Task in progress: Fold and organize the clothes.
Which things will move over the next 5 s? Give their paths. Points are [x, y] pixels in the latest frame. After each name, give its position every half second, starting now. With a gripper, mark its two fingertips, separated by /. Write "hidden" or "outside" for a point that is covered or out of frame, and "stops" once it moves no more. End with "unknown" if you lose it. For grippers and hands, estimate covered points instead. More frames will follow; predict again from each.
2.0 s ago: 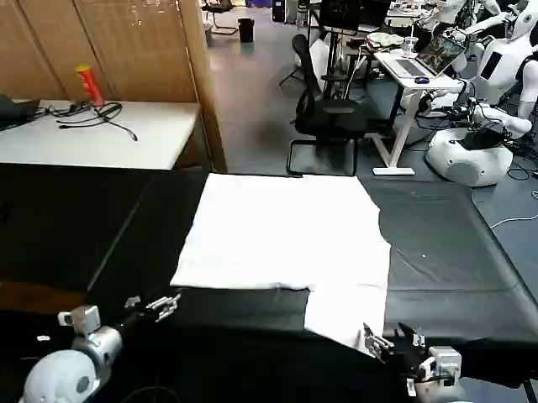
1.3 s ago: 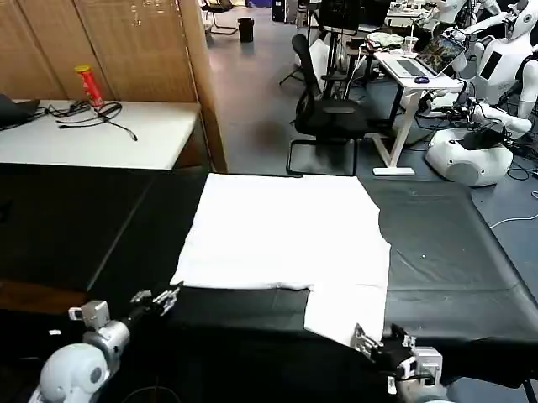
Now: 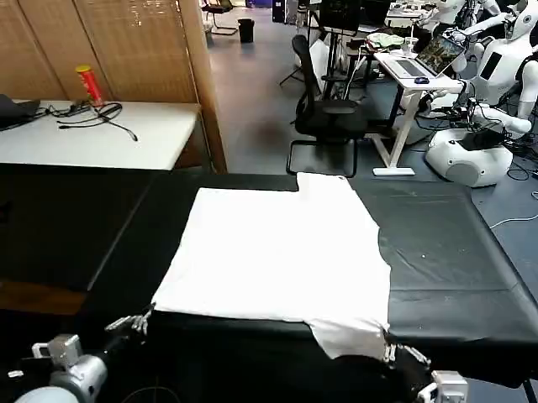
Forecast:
white T-shirt: [286, 263] [284, 242] [282, 234] [282, 231] [282, 231] [283, 232] [286, 238] [285, 252] [281, 267] stops
robot's left gripper: [158, 303]/[158, 303] [163, 268]/[163, 268] [172, 248]/[172, 248] [163, 236]/[189, 237] [163, 243]/[189, 244] [176, 264]/[181, 264] [180, 265]/[180, 265] [171, 283]/[171, 283] [145, 308]/[176, 312] [138, 305]/[171, 309] [148, 237]/[175, 232]
robot's right gripper: [382, 313]/[382, 313] [376, 253]/[376, 253] [375, 229]/[375, 229] [355, 233]/[380, 233] [367, 254]/[394, 251] [376, 272]/[383, 272] [383, 280]/[385, 280] [392, 307]/[393, 307] [373, 320]/[404, 315] [371, 304]/[403, 298] [359, 221]/[387, 218]

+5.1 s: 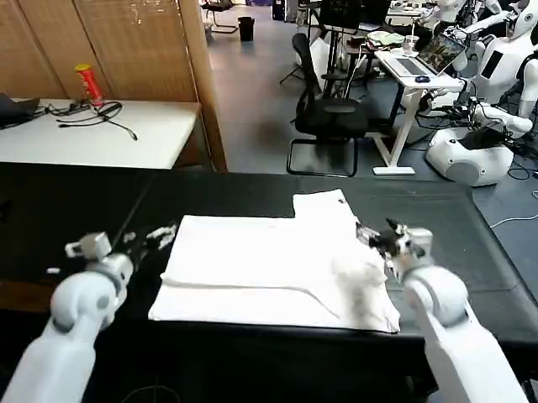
white T-shirt: [279, 269] [279, 269] [279, 269] [280, 269] [280, 267] [278, 267] [277, 274] [277, 279] [277, 285] stops
robot's left gripper: [153, 229]/[179, 224] [176, 211]/[198, 208] [180, 216]/[199, 213] [194, 220]/[194, 220] [193, 214]/[193, 214] [184, 208]/[184, 208] [168, 231]/[168, 231] [167, 251]/[167, 251] [168, 281]/[168, 281] [152, 270]/[181, 275] [162, 254]/[187, 254]
robot's right gripper: [356, 213]/[383, 211] [340, 199]/[363, 198] [343, 203]/[364, 203] [350, 206]/[351, 206] [349, 196]/[349, 196] [366, 199]/[366, 199] [378, 214]/[378, 214] [375, 252]/[375, 252] [372, 268]/[372, 268] [367, 267]/[396, 259] [360, 244]/[387, 241]

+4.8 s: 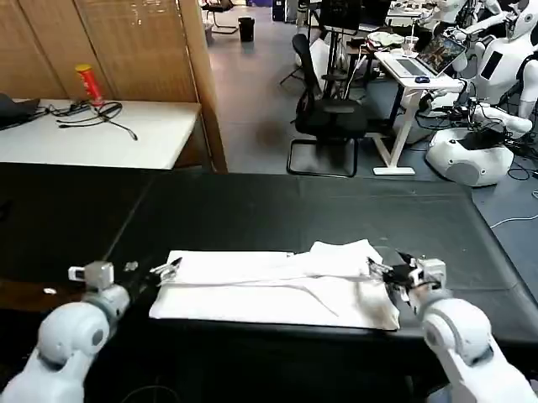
white T-shirt: [277, 287] [277, 287] [277, 287] [277, 280] [277, 280] [277, 280] [277, 280] [274, 280] [238, 276] [208, 273] [219, 273]
robot's left gripper: [156, 258]/[184, 260] [166, 255]/[190, 252] [178, 253]/[178, 253] [177, 243]/[177, 243] [162, 241]/[187, 239] [153, 249]/[179, 247] [167, 265]/[180, 264] [176, 271]/[176, 271] [154, 258]/[154, 258] [105, 245]/[105, 245] [173, 247]/[173, 247]
robot's right gripper: [369, 252]/[397, 248] [356, 238]/[381, 237] [364, 238]/[365, 238] [370, 235]/[370, 235] [364, 236]/[391, 237] [379, 236]/[409, 238] [382, 238]/[414, 239] [387, 238]/[421, 240] [392, 236]/[426, 239] [390, 240]/[424, 243] [396, 249]/[430, 253]

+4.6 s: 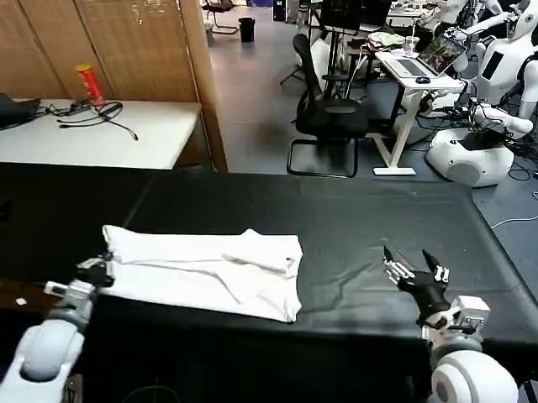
white T-shirt: [203, 272] [223, 274] [244, 275] [243, 276] [242, 276] [244, 276] [247, 276] [251, 276] [251, 276] [251, 276] [245, 276]
robot's left gripper: [109, 247]/[109, 247] [192, 244]/[192, 244] [259, 249]/[259, 249] [258, 253]/[285, 258] [267, 251]/[293, 254] [200, 236]/[228, 241] [176, 249]/[205, 252] [164, 253]/[193, 254] [186, 262]/[209, 259] [196, 264]/[211, 259] [206, 262]/[206, 262]
robot's right gripper: [388, 241]/[422, 245] [398, 250]/[433, 255] [402, 254]/[437, 259] [394, 255]/[428, 259] [363, 257]/[394, 257] [293, 258]/[320, 250] [277, 265]/[279, 265] [276, 269]/[303, 263] [305, 264]/[334, 260] [309, 265]/[339, 262] [312, 265]/[342, 262]

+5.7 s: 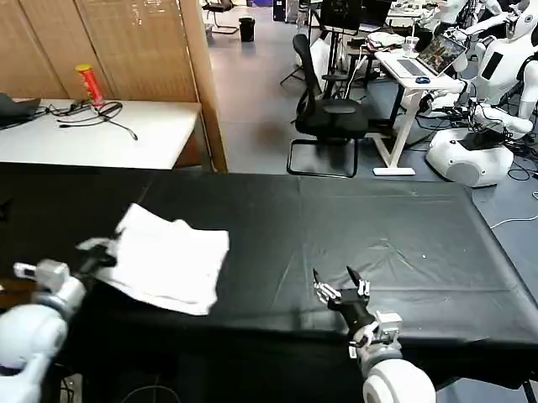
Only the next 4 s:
white T-shirt: [166, 260] [126, 242] [189, 269] [202, 275] [202, 275] [228, 276] [260, 278] [280, 279] [280, 279]
robot's left gripper: [146, 237]/[146, 237] [117, 202]/[117, 202] [206, 240]/[235, 251] [227, 239]/[256, 253] [213, 240]/[243, 253] [202, 240]/[232, 251] [189, 241]/[219, 250] [185, 247]/[216, 255] [173, 265]/[204, 268]
robot's right gripper: [316, 264]/[346, 262] [317, 266]/[347, 264] [309, 272]/[338, 271] [272, 279]/[299, 277] [248, 282]/[268, 279] [256, 283]/[256, 283] [306, 276]/[331, 273] [346, 272]/[374, 269] [369, 265]/[403, 263]

